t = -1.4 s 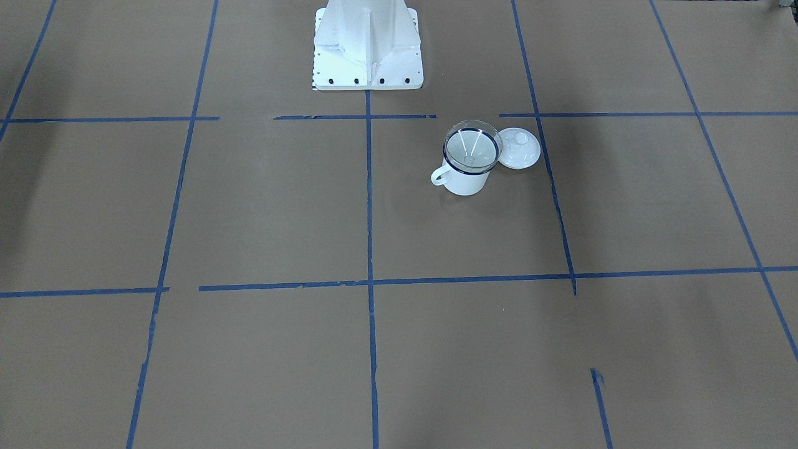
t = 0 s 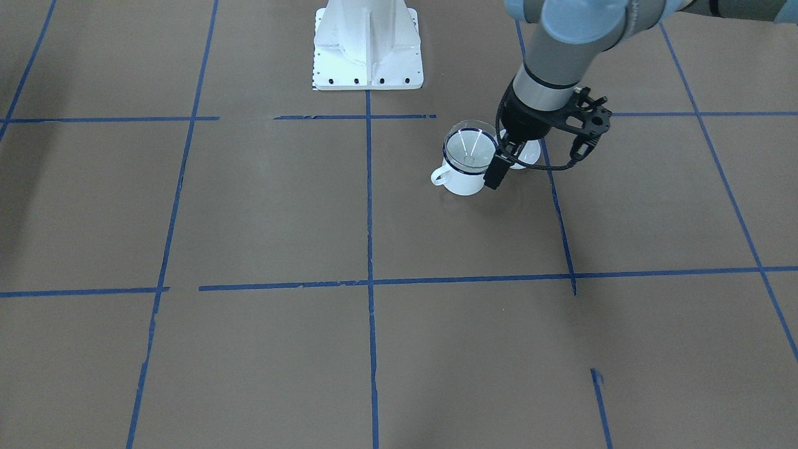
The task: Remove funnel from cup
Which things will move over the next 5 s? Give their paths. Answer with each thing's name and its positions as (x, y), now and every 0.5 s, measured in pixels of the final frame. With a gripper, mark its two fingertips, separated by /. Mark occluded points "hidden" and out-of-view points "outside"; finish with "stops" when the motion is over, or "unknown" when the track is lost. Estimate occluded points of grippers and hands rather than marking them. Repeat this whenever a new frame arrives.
clear funnel: (471, 151) (471, 151) (471, 151) (471, 151) (473, 150) (474, 149) (482, 144) (521, 213) (561, 286) (550, 304) (535, 318)
robot's left gripper: (511, 152)/(490, 187) (481, 145)/(461, 178) (478, 153)/(459, 182) (472, 154)/(456, 179) (467, 158)/(454, 178) (457, 164)/(456, 166) (468, 161)/(467, 163) (525, 202)/(524, 204) (563, 299)/(563, 301) (562, 338)/(562, 340) (538, 336)/(537, 338)

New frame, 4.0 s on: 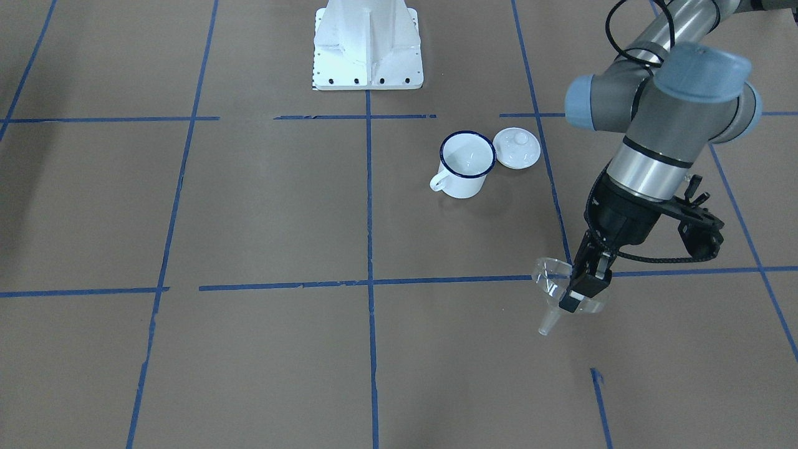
clear funnel: (564, 291) (549, 305) (534, 319) (528, 325) (526, 327) stops
robot's left gripper: (565, 304)/(564, 306) (560, 339)/(560, 340) (536, 336)/(536, 337) (530, 331)/(529, 340) (538, 291)/(528, 312) (575, 213)/(550, 236) (575, 150)/(547, 172) (542, 131)/(516, 153) (531, 127)/(507, 147) (526, 132)/(507, 147) (529, 140)/(511, 154)

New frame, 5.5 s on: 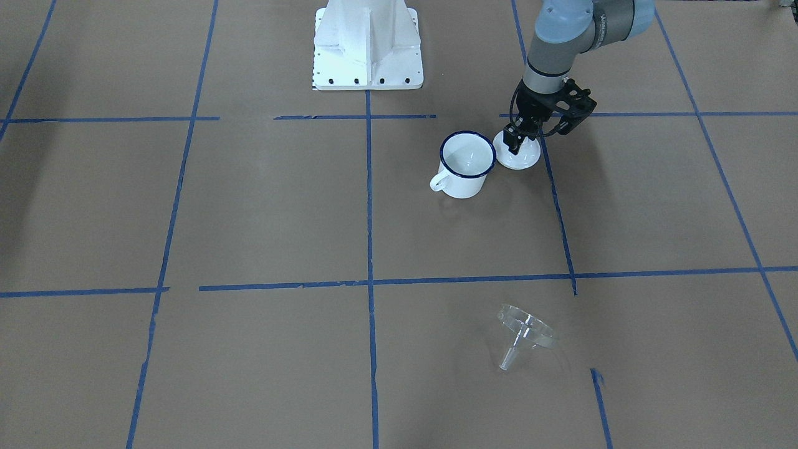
white round lid: (517, 148) (514, 145) (513, 139) (505, 138) (487, 145) (471, 152) stops
robot's left gripper: (529, 140)/(512, 154) (524, 139)/(514, 147) (540, 123)/(531, 132) (511, 131)/(501, 141) (492, 138)/(482, 148) (485, 143)/(474, 153) (483, 143)/(473, 153) (482, 141)/(472, 151) (488, 135)/(468, 155) (492, 129)/(465, 156) (528, 141)/(492, 161)

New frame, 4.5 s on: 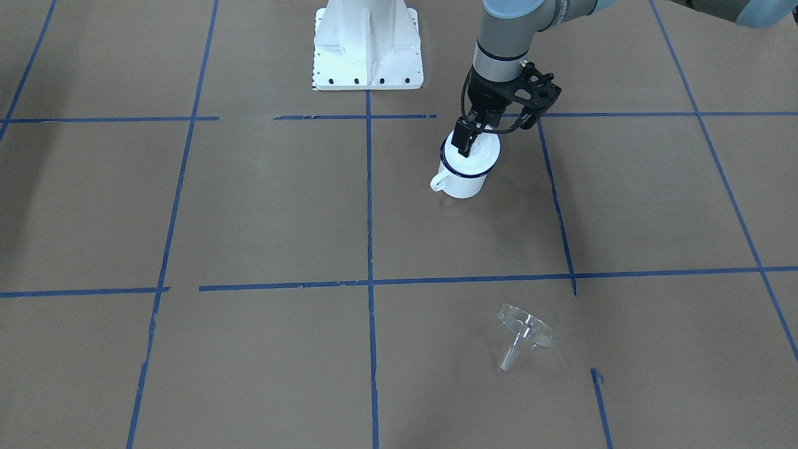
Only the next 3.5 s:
robot's left gripper: (492, 129)/(465, 156) (523, 139)/(487, 160) (644, 167)/(597, 180) outside/(780, 189) outside outside outside outside

